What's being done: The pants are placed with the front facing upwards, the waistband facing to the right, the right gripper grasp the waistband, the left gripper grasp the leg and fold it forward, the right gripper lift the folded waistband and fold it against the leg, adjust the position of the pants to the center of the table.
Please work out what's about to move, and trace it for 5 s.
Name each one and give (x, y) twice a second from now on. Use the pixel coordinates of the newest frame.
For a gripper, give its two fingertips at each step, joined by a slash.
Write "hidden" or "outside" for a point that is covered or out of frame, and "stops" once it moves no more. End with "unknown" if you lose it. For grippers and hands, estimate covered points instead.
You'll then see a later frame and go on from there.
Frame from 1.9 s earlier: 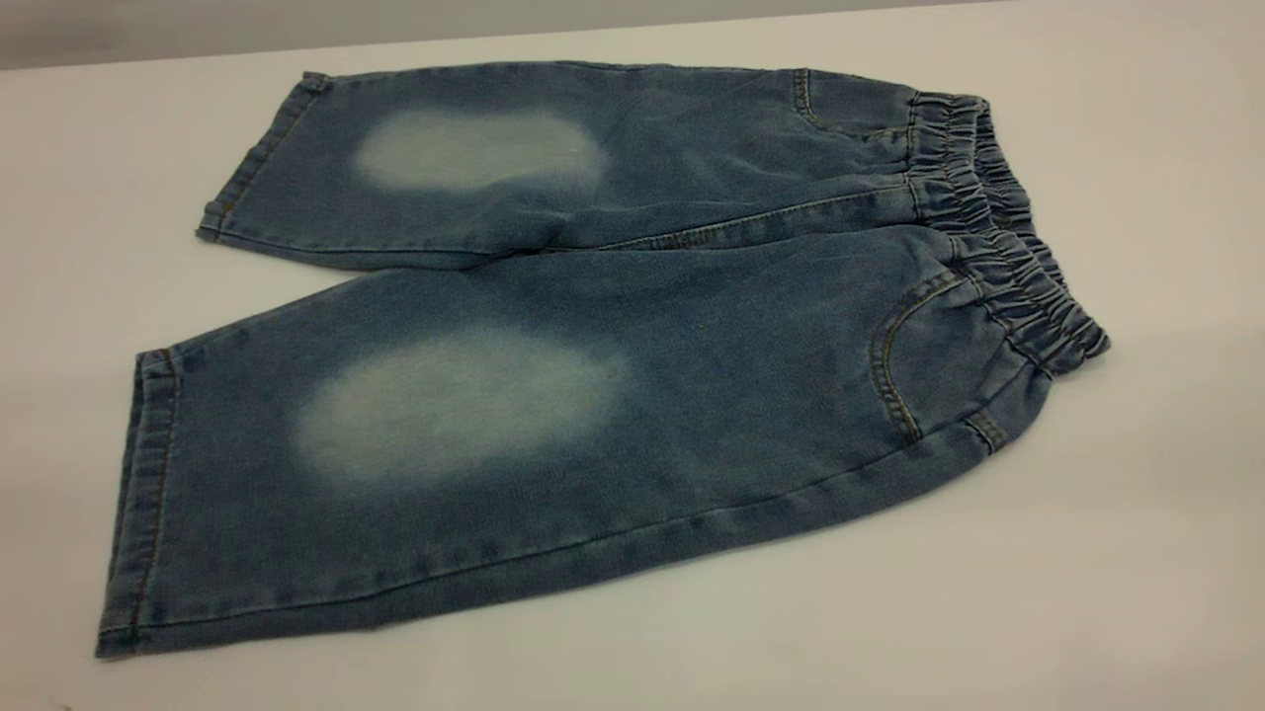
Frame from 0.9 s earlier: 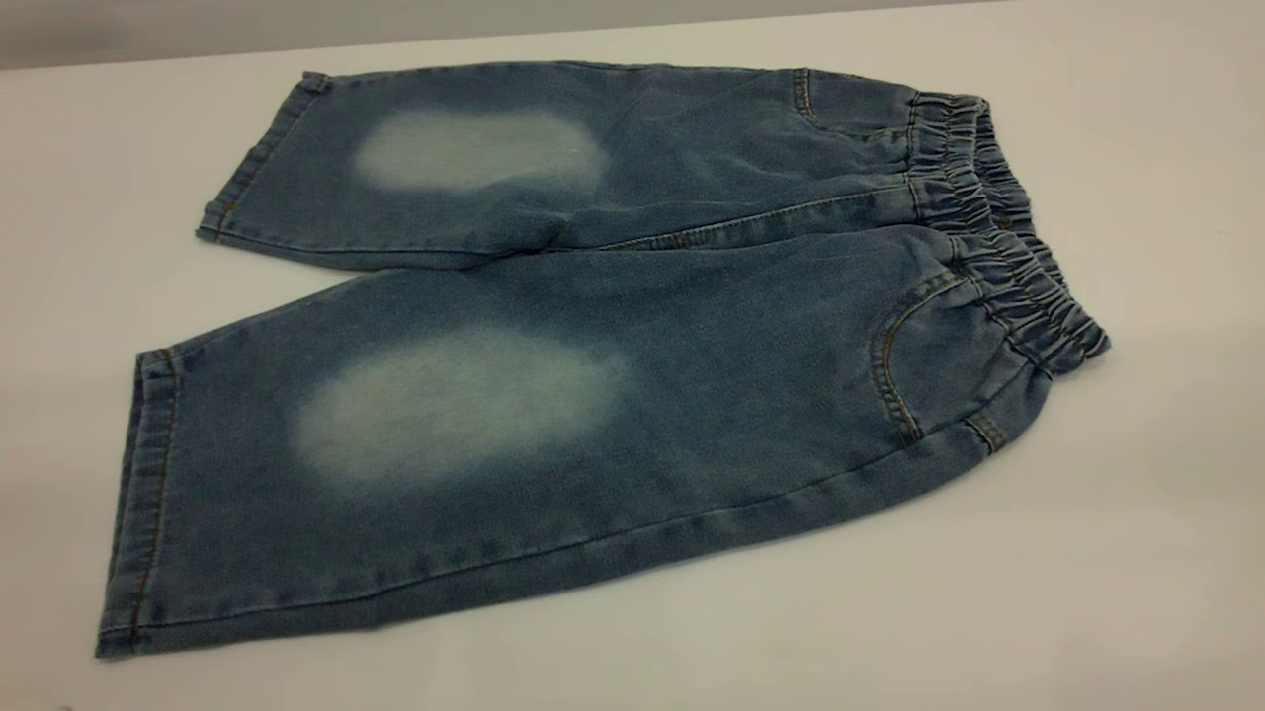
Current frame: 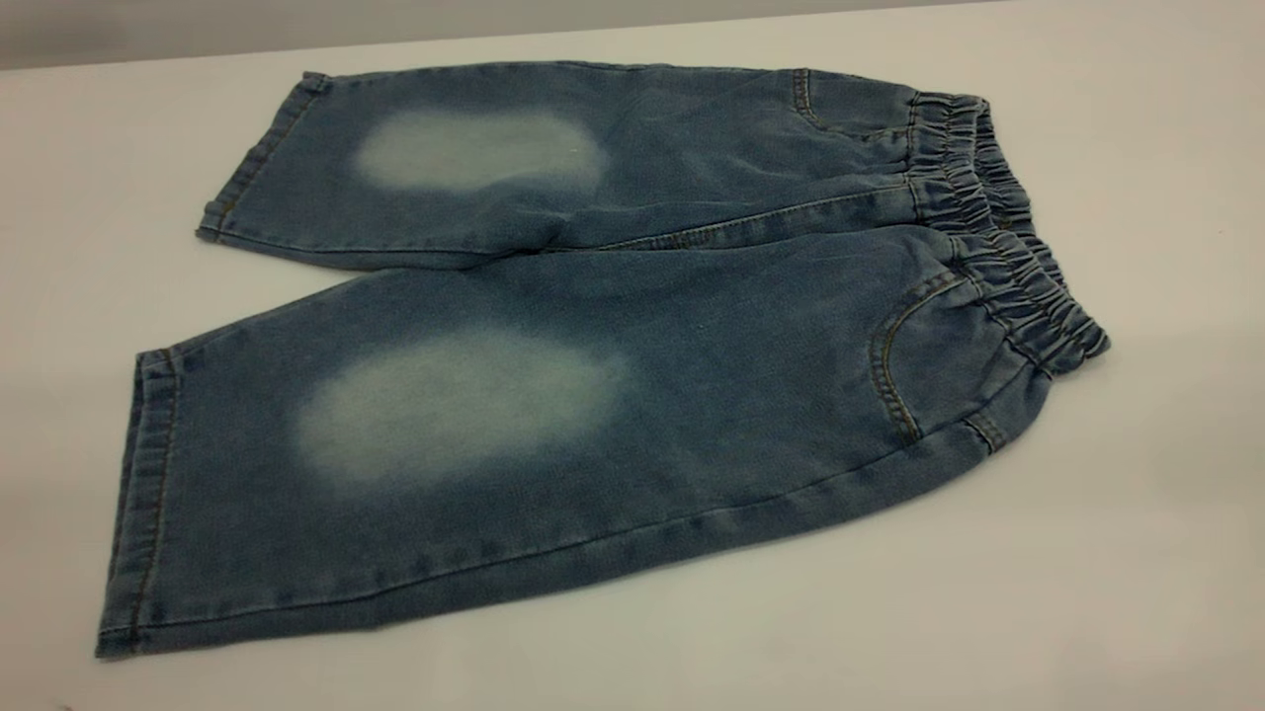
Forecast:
left gripper: outside outside outside outside outside outside (68, 117)/(57, 129) (157, 247)/(143, 261) (159, 263)/(145, 279) stops
right gripper: outside outside outside outside outside outside (991, 333)/(1098, 368) (1050, 261)/(1140, 315) (1058, 284)/(1135, 347) (1046, 309)/(1119, 372) (1027, 296)/(1094, 362)

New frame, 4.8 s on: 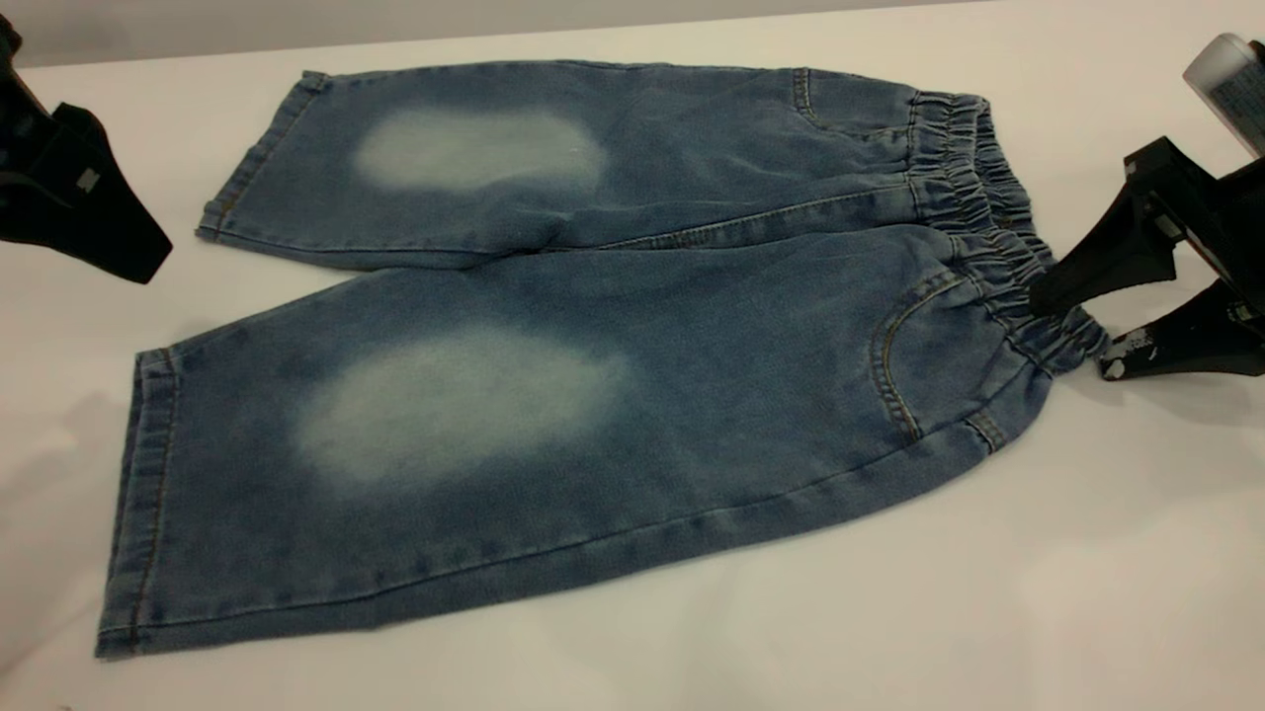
left gripper: (162, 263)/(146, 278) (167, 258)/(151, 275) (198, 266)/(183, 282) (192, 348)/(175, 367) (113, 589)/(89, 608) (122, 585)/(97, 603) (144, 626)/(111, 644) (150, 646)/(114, 652) (169, 648)/(140, 655) (158, 648)/(131, 659) (140, 625)/(113, 640)
right gripper: (1034, 300)/(1103, 363) (1019, 292)/(1085, 360) (1010, 295)/(1071, 359) (1032, 323)/(1064, 352) (1036, 330)/(1061, 350) (1028, 320)/(1054, 340) stops

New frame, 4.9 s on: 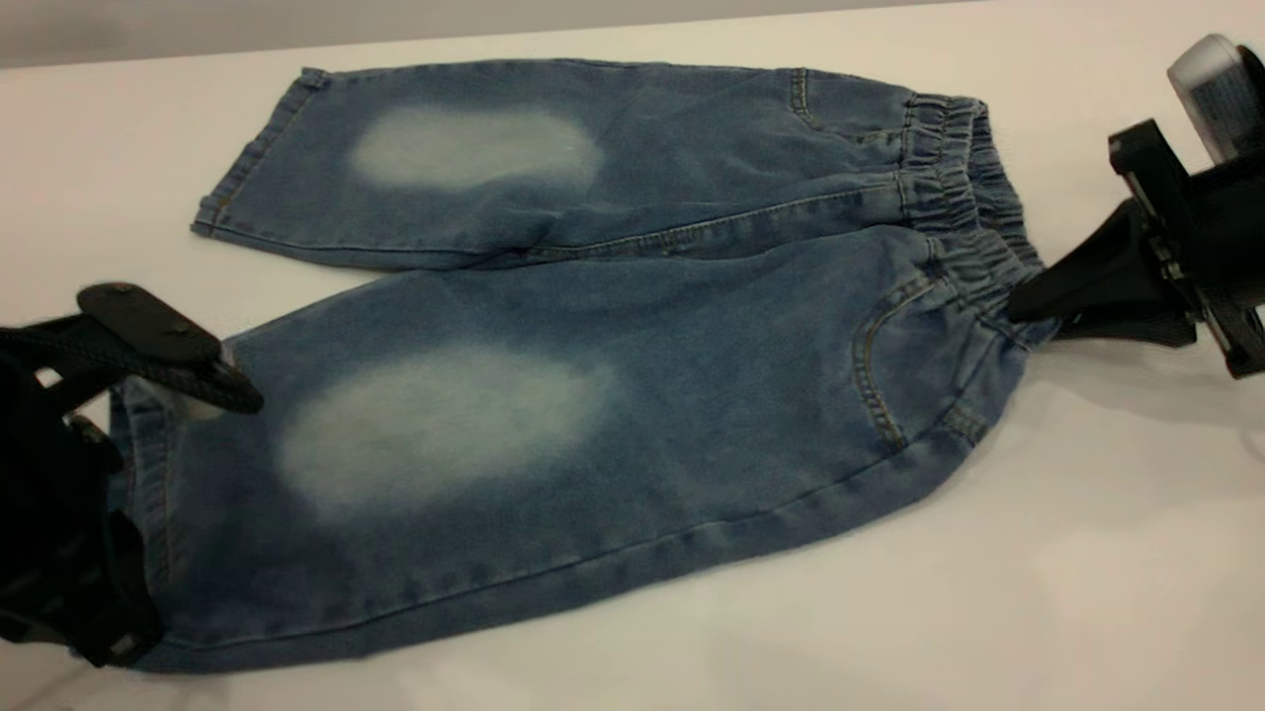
blue denim pants: (573, 338) (581, 349) (586, 384) (589, 378) (589, 301) (589, 205) (625, 168) (644, 187) (662, 198) (676, 193) (693, 202)
left gripper: (150, 648)/(124, 662) (106, 553)/(75, 572) outside outside outside (119, 28)/(99, 28) (221, 2)/(206, 2) (322, 42)/(308, 51) (368, 75)/(353, 85) (410, 81)/(394, 93) (421, 83)/(405, 96)
right gripper: (1010, 304)/(1036, 328) (1054, 346)/(1081, 370) (1088, 406)/(1117, 433) (1107, 412)/(1138, 442) (1100, 303)/(1131, 332) (1101, 151)/(1130, 181) (1125, 109)/(1152, 134) (1094, 135)/(1124, 159) (1095, 145)/(1124, 168) (1097, 152)/(1125, 174) (1095, 143)/(1142, 186)

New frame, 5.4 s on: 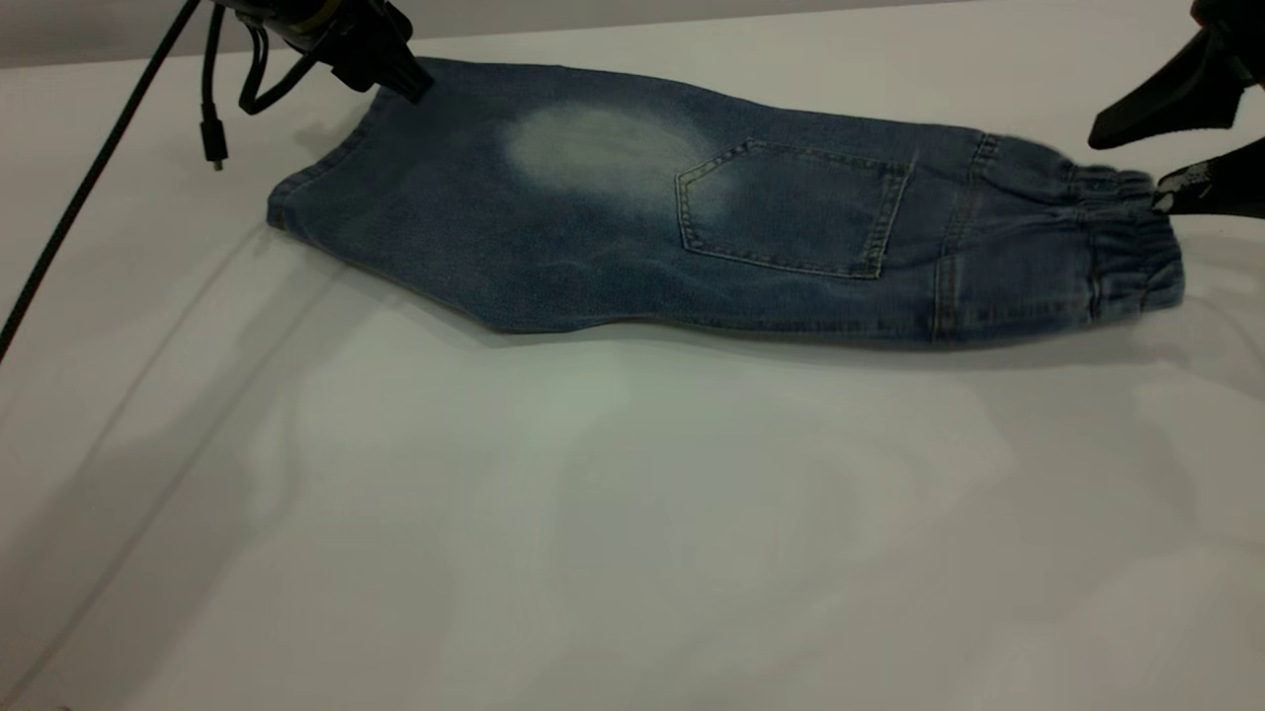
left gripper: (429, 87)/(413, 101) (457, 92)/(421, 98) (496, 98)/(438, 96) (526, 106)/(468, 105) (526, 103)/(469, 105) (529, 103)/(471, 105) (530, 103)/(472, 105) (538, 105)/(481, 107) (574, 109)/(516, 112) (604, 108)/(542, 113) (589, 102)/(528, 108)
right gripper: (1093, 136)/(1156, 196) (1096, 183)/(1182, 270) (1105, 243)/(1200, 344) (1080, 252)/(1167, 347) (1058, 239)/(1158, 349) (1041, 217)/(1138, 333) (1044, 224)/(1139, 336) (1062, 213)/(1145, 305) (1083, 225)/(1131, 279) (1091, 230)/(1117, 254) (1091, 229)/(1117, 253)

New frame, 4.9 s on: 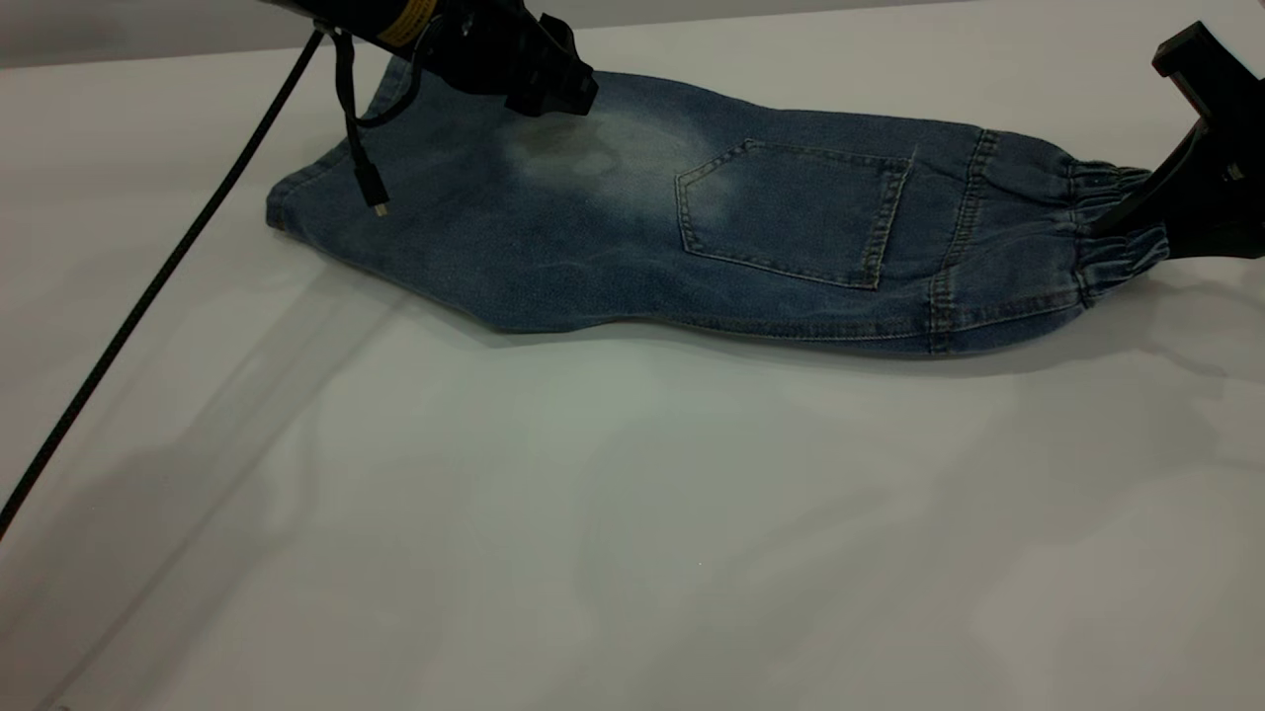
blue denim pants: (708, 211) (708, 211) (705, 212) (695, 215) (685, 212) (715, 191) (704, 175) (698, 170) (696, 165) (685, 164) (684, 161)
left gripper: (589, 103)/(528, 109) (591, 101)/(529, 107) (597, 124)/(530, 131) (623, 195)/(549, 197) (638, 217)/(563, 219) (697, 259)/(648, 259) (696, 184)/(638, 185) (623, 104)/(565, 111) (581, 155)/(523, 161) (605, 190)/(544, 194) (627, 175)/(567, 181)
right gripper: (1091, 229)/(1117, 253) (1091, 227)/(1117, 253) (1089, 225)/(1115, 251) (1082, 218)/(1108, 244) (1039, 117)/(1065, 144) outside outside outside outside outside outside

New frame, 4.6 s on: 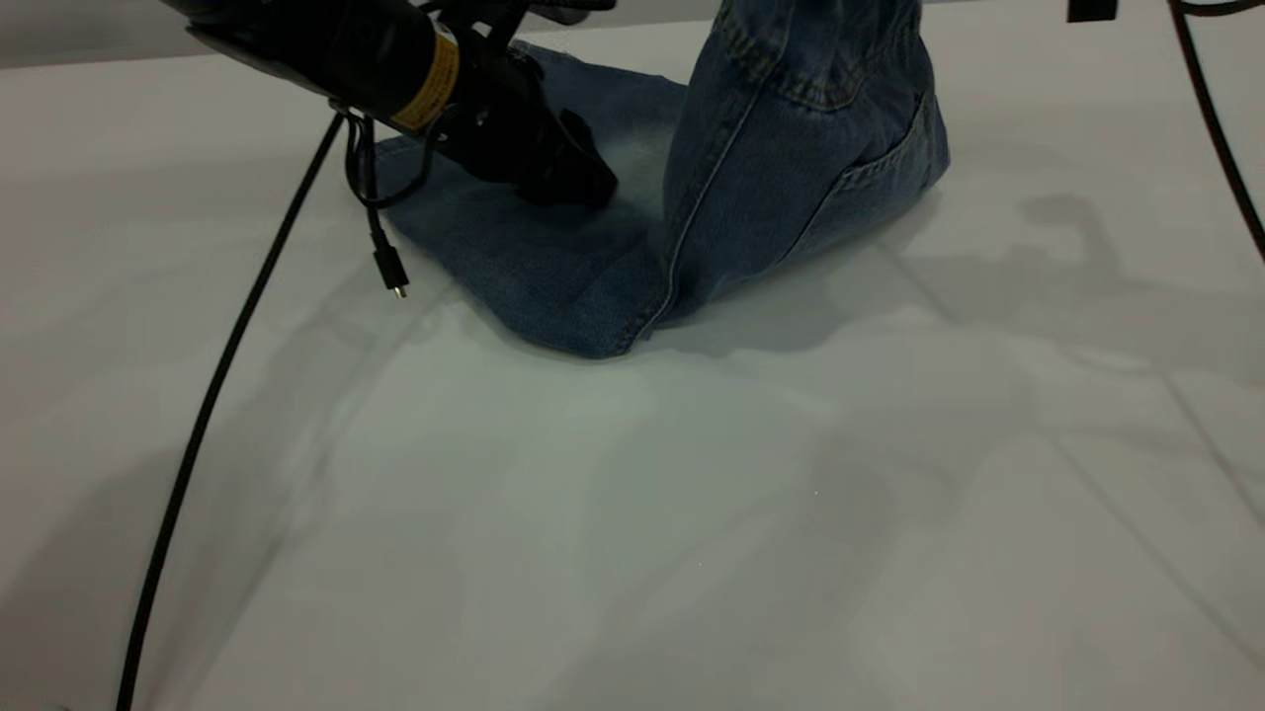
blue denim pants: (684, 164) (684, 161) (684, 158) (672, 164) (644, 182) (618, 191) (603, 190) (596, 188) (554, 189) (541, 204) (540, 207)
left gripper: (609, 194)/(547, 198) (629, 172)/(569, 178) (649, 150)/(591, 159) (660, 138)/(603, 148) outside outside outside outside outside outside outside
right gripper: outside outside outside outside outside outside outside (520, 5)/(538, 17) (464, 12)/(483, 27) (415, 3)/(450, 28) (405, 64)/(496, 105)

